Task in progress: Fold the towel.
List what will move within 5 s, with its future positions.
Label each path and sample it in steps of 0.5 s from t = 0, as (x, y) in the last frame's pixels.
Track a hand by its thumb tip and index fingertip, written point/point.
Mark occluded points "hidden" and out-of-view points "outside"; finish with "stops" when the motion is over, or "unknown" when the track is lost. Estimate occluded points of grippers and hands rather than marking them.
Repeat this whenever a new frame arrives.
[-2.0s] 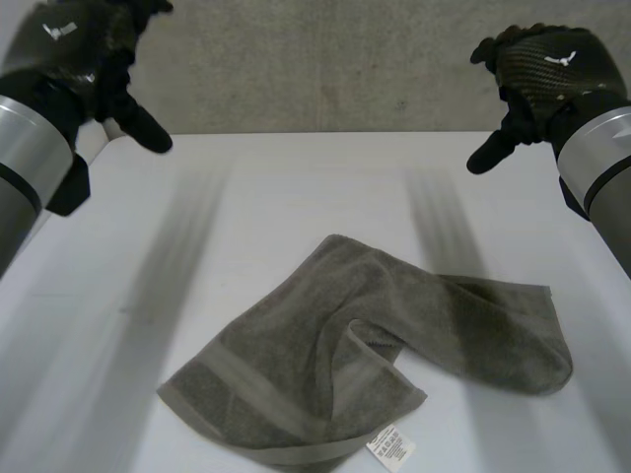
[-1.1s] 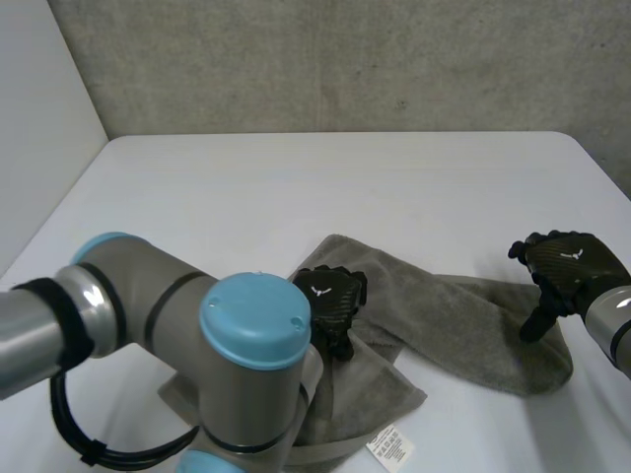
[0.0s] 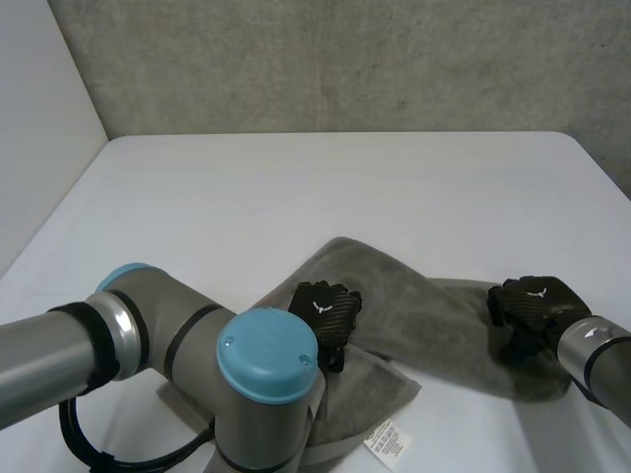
grey towel: (359, 347) (375, 275) (359, 294) (351, 293) (351, 291) (360, 279) (334, 241) (310, 153) (323, 236) (330, 247) (332, 242)
left robot hand: (336, 368)/(353, 327) (299, 258)/(317, 223) (210, 279)/(225, 260) (211, 275)/(226, 258) (210, 268)/(226, 251) (195, 238)/(211, 224) (154, 158)/(170, 142) (146, 89)/(161, 57) (186, 265)/(212, 238) (210, 302)/(248, 245) (202, 302)/(223, 257)
right robot hand: (507, 359)/(496, 321) (552, 205)/(539, 177) (440, 225)/(437, 162) (477, 257)/(467, 200) (497, 245)/(490, 218) (520, 197)/(507, 170) (535, 144)/(521, 118) (509, 56)/(502, 46) (476, 264)/(462, 234) (490, 279)/(485, 251) (499, 263)/(496, 237)

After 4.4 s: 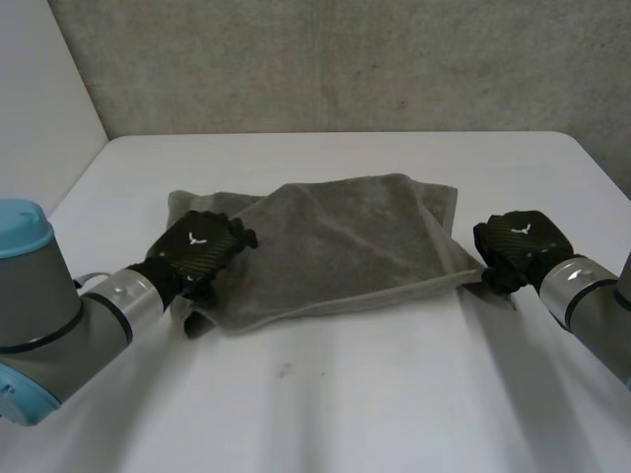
grey towel: (329, 248) (332, 243) (334, 238) (335, 260) (335, 299) (325, 247) (319, 209) (328, 225) (335, 247) (349, 287) (342, 269)
left robot hand: (211, 302)/(253, 242) (204, 302)/(228, 254) (196, 302)/(202, 266) (177, 286)/(184, 260) (150, 261)/(170, 241) (156, 250)/(174, 228) (161, 251)/(178, 225) (155, 295)/(175, 264) (133, 303)/(152, 277) (123, 278)/(149, 245) (169, 251)/(199, 189)
right robot hand: (488, 282)/(482, 253) (497, 266)/(494, 240) (506, 250)/(506, 227) (508, 240)/(502, 216) (505, 234)/(488, 207) (487, 238)/(473, 209) (480, 246)/(469, 214) (514, 264)/(506, 235) (530, 285)/(518, 255) (554, 281)/(533, 243) (505, 234)/(489, 178)

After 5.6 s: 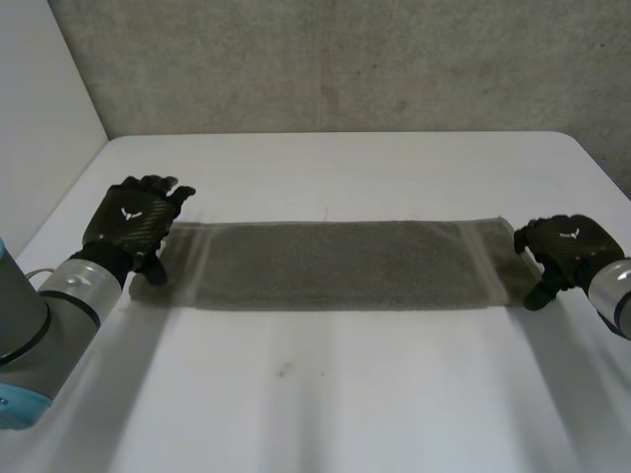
grey towel: (340, 265) (340, 265) (405, 272) (398, 275) (372, 276) (346, 278) (341, 278) (362, 290) (351, 298) stops
left robot hand: (161, 281)/(191, 191) (165, 288)/(195, 200) (165, 293)/(195, 205) (191, 308)/(222, 221) (223, 325)/(256, 240) (256, 342)/(289, 258) (265, 328)/(298, 240) (223, 296)/(251, 201) (230, 260)/(250, 162) (261, 274)/(279, 177) (295, 300)/(312, 204)
right robot hand: (529, 305)/(519, 248) (533, 300)/(529, 268) (611, 285)/(612, 246) (577, 290)/(576, 252) (513, 300)/(512, 266) (450, 310)/(447, 280) (437, 314)/(435, 284) (435, 262)/(425, 221) (363, 337)/(327, 270) (371, 321)/(339, 248) (404, 275)/(384, 200)

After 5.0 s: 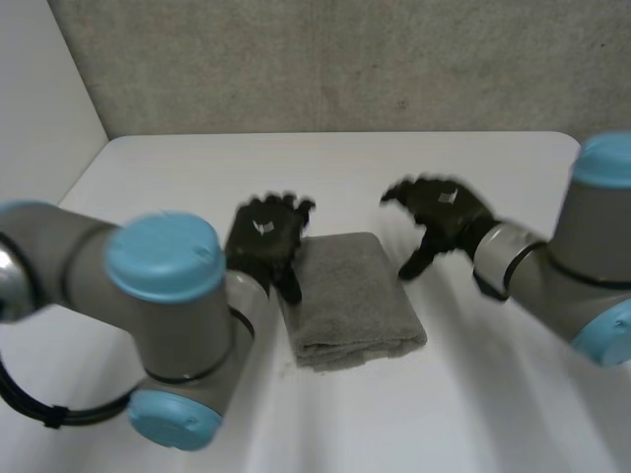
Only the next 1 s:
grey towel: (349, 300) (351, 255) (354, 210)
left robot hand: (295, 300)/(312, 204) (242, 246)/(255, 133) (190, 193)/(199, 63)
right robot hand: (404, 275)/(384, 200) (447, 226)/(440, 137) (491, 176)/(496, 74)

